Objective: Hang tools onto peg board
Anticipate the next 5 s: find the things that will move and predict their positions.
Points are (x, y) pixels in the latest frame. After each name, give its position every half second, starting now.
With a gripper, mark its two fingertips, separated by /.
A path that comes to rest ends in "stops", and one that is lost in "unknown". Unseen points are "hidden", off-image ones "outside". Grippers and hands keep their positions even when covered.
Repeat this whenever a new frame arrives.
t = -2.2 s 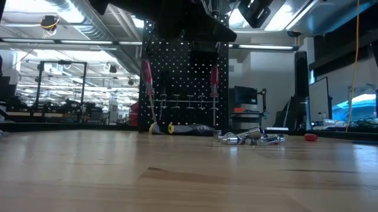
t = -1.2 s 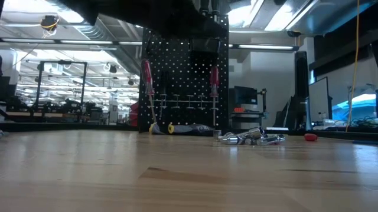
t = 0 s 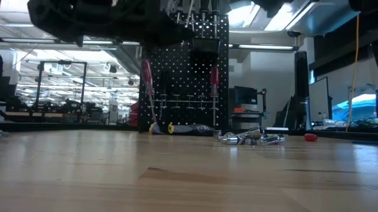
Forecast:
red T-handle hex key: (190, 8) (186, 14) (189, 20) (192, 23) (192, 26) (192, 30) (185, 40) (176, 53) (171, 59) (170, 64) (168, 55)
robot's left gripper: (195, 34)/(195, 34) (191, 33)/(191, 33) (192, 48)/(192, 48) (193, 47)/(193, 47) (194, 45)/(194, 45) (171, 54)/(173, 52) (123, 71)/(123, 69) (121, 76)/(121, 74) (120, 77)/(120, 75) (120, 77)/(120, 75) (128, 68)/(127, 63)
robot's right gripper: outside (209, 6)/(211, 15) (209, 14)/(213, 22) outside/(201, 6) (196, 1)/(197, 4) (199, 9)/(202, 12) (177, 34)/(180, 34) (171, 47)/(174, 47) (171, 49)/(175, 49) (169, 60)/(172, 60) (163, 32)/(167, 32)

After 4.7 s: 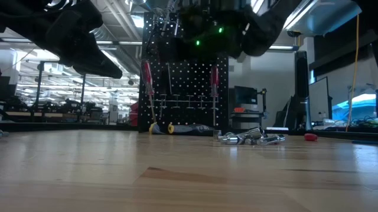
red T-handle hex key: (168, 64) (168, 49) (167, 44) (167, 44) (168, 42) (169, 45) (173, 62) (175, 75) (173, 81) (174, 90) (176, 100)
robot's left gripper: (121, 75)/(121, 73) (136, 50)/(135, 42) (161, 26)/(162, 18) (164, 25)/(164, 20) (165, 22)/(165, 21) (166, 29)/(168, 28) (171, 52)/(173, 51) (172, 62)/(174, 61) (170, 70)/(173, 69) (173, 80)/(176, 80) (171, 81)/(177, 81)
robot's right gripper: (167, 53)/(170, 53) (165, 24)/(168, 24) (168, 23)/(169, 24) (168, 17)/(169, 19) (173, 20)/(175, 23) (245, 32)/(246, 34) (259, 45)/(262, 48) stops

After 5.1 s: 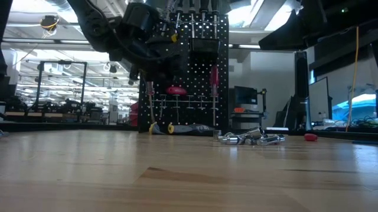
robot's left gripper: (171, 79)/(178, 79) (174, 53)/(183, 52) (179, 31)/(185, 27) (185, 25)/(189, 17) (179, 68)/(180, 63) (180, 70)/(182, 66) (179, 71)/(181, 67) (177, 75)/(178, 70) (175, 77)/(176, 73) stops
robot's right gripper: (259, 44)/(261, 48) (260, 45)/(261, 49) (263, 40)/(261, 47) (261, 29)/(259, 40) (256, 47)/(254, 58) (270, 91)/(266, 99) (290, 112)/(286, 111) (316, 122)/(316, 120) (320, 128)/(321, 127) (315, 141)/(316, 139) (312, 142)/(312, 142)

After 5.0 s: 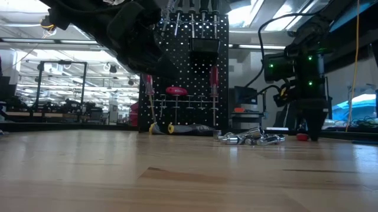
red T-handle hex key: (311, 137) (302, 128) (262, 101) (235, 88) (223, 79) (220, 76) (219, 76) (217, 75) (215, 74) (197, 53) (180, 65)
robot's left gripper: (175, 77)/(176, 73) (175, 77)/(176, 73) (177, 75)/(180, 68) (187, 67)/(192, 59) (193, 45)/(200, 35) (211, 55)/(221, 47) (207, 59)/(217, 53) (205, 60)/(215, 55) (209, 56)/(212, 56) (192, 37)/(195, 36) (174, 53)/(177, 52)
robot's right gripper: (312, 142)/(312, 142) (293, 127)/(293, 127) (255, 98)/(255, 98) (227, 78)/(227, 78) (218, 72)/(218, 72) (216, 69)/(216, 69) (216, 69)/(216, 69) (214, 66)/(214, 66) (213, 66)/(214, 66) (230, 55)/(232, 58) (258, 64)/(260, 67)

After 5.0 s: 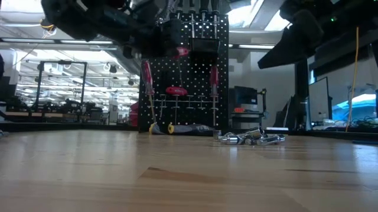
red T-handle hex key: (180, 65) (181, 67) (185, 70) (186, 77) (187, 82) (187, 90) (189, 92) (190, 96) (190, 100) stops
robot's left gripper: (174, 53)/(177, 52) (174, 59)/(177, 58) (181, 55)/(184, 54) (183, 63)/(186, 63) (183, 70)/(185, 69) (183, 79)/(186, 78) (185, 79)/(189, 78) (183, 80)/(190, 80) (185, 64)/(193, 63) (172, 55)/(179, 51) (147, 76)/(151, 69)
robot's right gripper: (258, 64)/(260, 67) (257, 63)/(258, 65) (255, 60)/(257, 62) (256, 60)/(257, 63) (255, 60)/(257, 63) (255, 60)/(257, 62) (255, 60)/(257, 62) (255, 60)/(257, 63) (255, 60)/(257, 63) (256, 60)/(257, 63) (280, 67)/(280, 71)

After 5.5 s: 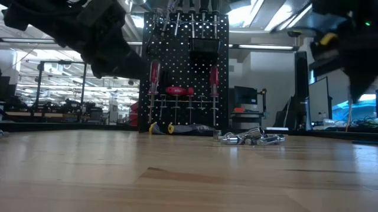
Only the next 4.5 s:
blue and black cable: (366, 143) (366, 143) (366, 143) (366, 143) (354, 143) (343, 143) (331, 144) stops
robot's right gripper: (352, 102)/(353, 103) outside outside outside (364, 149)/(365, 149) (331, 142)/(331, 142) (301, 115)/(302, 115) (295, 134)/(301, 135) (297, 142)/(303, 142) (294, 147)/(295, 147)

